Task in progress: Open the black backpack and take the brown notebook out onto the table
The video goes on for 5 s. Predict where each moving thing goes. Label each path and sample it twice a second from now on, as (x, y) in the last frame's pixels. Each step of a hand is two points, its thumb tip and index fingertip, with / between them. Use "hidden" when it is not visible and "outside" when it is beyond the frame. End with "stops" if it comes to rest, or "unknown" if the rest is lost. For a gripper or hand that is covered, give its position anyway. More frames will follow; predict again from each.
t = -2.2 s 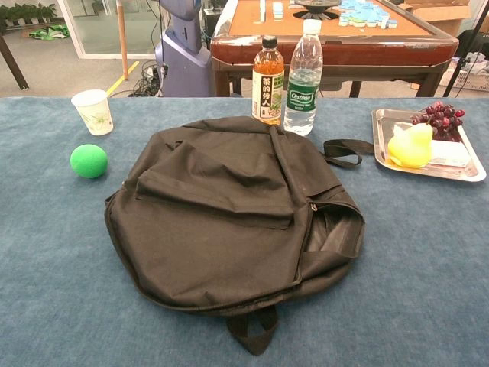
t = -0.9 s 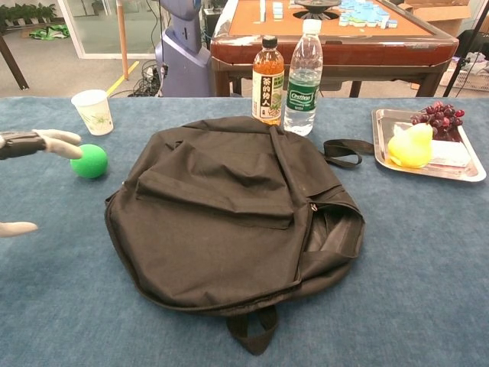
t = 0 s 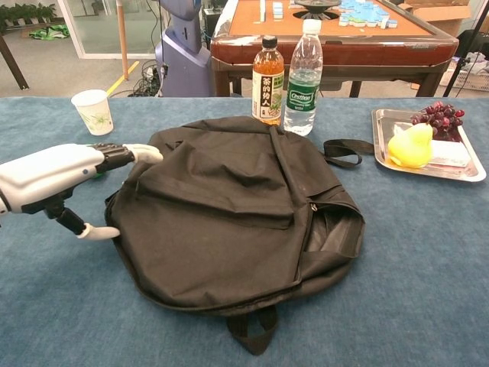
black backpack: (233, 216) (236, 215) (234, 215) (234, 216) (236, 215) (236, 207) (234, 193) (231, 185) (228, 185) (226, 192) (226, 199)
brown spiral notebook: hidden hidden hidden hidden (249, 215) (248, 209) (246, 203) (244, 202) (241, 201) stops
left robot hand: (119, 232)/(163, 158) (143, 226)/(181, 159) (141, 225)/(174, 177) (133, 233)/(172, 185) (156, 214)/(182, 191) (159, 167)/(171, 161) (155, 123)/(163, 120) (153, 105)/(161, 105) (146, 96)/(155, 98) (144, 95)/(154, 94) (143, 96)/(155, 99)
right robot hand: outside outside outside outside outside outside (487, 187)/(481, 114) (457, 206)/(424, 133) (396, 242)/(316, 169) (311, 247)/(249, 188) (275, 244)/(224, 191)

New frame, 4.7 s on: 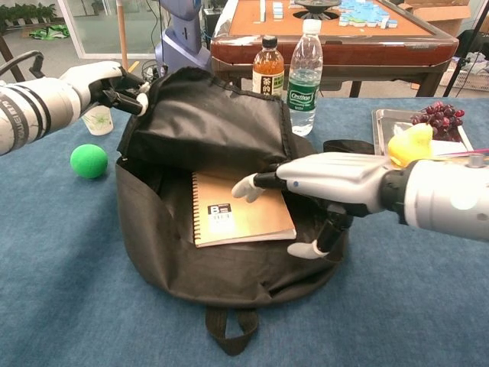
black backpack: (226, 194) (225, 203) (225, 203) (225, 203) (225, 204) (226, 200) (224, 196) (222, 193) stops
brown spiral notebook: (240, 201) (240, 201) (240, 201) (240, 201) (240, 201) (241, 197) (238, 193) (235, 189) (233, 183) (231, 176) (247, 173)
left robot hand: (144, 96)/(154, 95) (142, 97)/(156, 102) (142, 98)/(156, 103) (140, 98)/(155, 104) (139, 98)/(153, 105) (138, 99)/(151, 106) (138, 100)/(151, 106) (137, 101)/(150, 105) (136, 100)/(148, 102) (135, 98)/(147, 100) (130, 101)/(146, 106)
right robot hand: (288, 249)/(233, 194) (264, 240)/(216, 188) (259, 241)/(214, 191) (254, 244)/(211, 192) (251, 246)/(211, 193) (251, 242)/(213, 190) (247, 236)/(210, 187) (241, 225)/(204, 183) (236, 205)/(215, 187) (233, 185)/(221, 181) (254, 132)/(239, 131)

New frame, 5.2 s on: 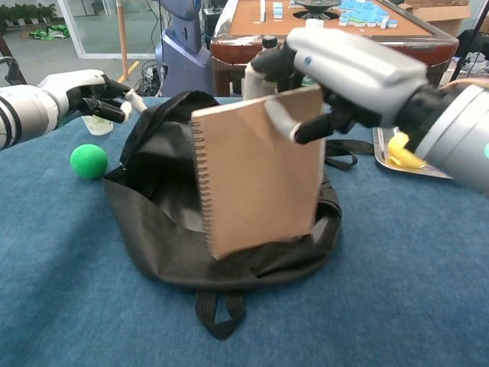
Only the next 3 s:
brown spiral notebook: (258, 173) (409, 98) (454, 120) (409, 152) (356, 184) (331, 203) (330, 205)
left robot hand: (128, 104)/(145, 111) (124, 112)/(143, 115) (125, 109)/(149, 115) (114, 83)/(135, 94) (90, 64)/(106, 74) (50, 83)/(66, 67) (15, 118)/(33, 60)
right robot hand: (268, 102)/(251, 103) (424, 0)/(401, 0) (457, 1)/(429, 14) (406, 38)/(382, 56) (359, 89)/(335, 72) (386, 99)/(357, 45) (447, 83)/(424, 42)

